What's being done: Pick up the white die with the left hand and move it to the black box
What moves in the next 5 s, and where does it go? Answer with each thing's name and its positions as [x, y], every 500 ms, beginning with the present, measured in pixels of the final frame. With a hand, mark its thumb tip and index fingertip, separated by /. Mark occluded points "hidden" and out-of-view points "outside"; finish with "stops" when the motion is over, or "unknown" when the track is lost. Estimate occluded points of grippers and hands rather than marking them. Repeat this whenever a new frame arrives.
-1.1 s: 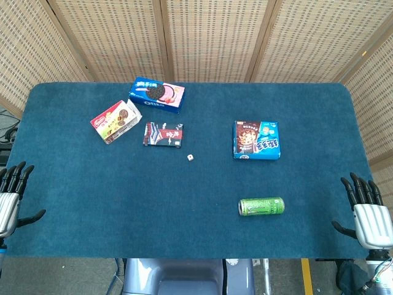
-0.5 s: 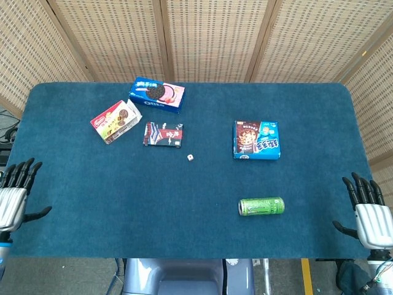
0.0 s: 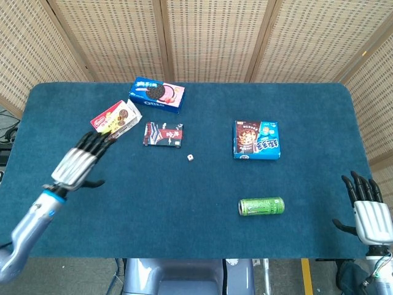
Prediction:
small white die: [190, 157] [190, 157] [190, 157] [190, 157] [190, 157] [190, 157] [190, 153] [173, 144] [157, 145] [156, 148] [146, 149]
left robot hand: [104, 181]/[115, 140] [159, 159]/[168, 140] [176, 153]/[182, 138] [182, 162]/[189, 149] [187, 165]/[195, 152] [189, 163]/[194, 153] [189, 158]/[192, 150] [173, 149]/[177, 141] [155, 146]/[164, 128] [151, 148]/[167, 111] [106, 163]/[108, 117]
right robot hand: [333, 219]/[343, 176] [332, 216]/[341, 173] [332, 214]/[342, 171] [334, 213]/[345, 170] [336, 213]/[348, 170] [337, 213]/[349, 170] [336, 213]/[348, 170] [334, 214]/[344, 171] stops

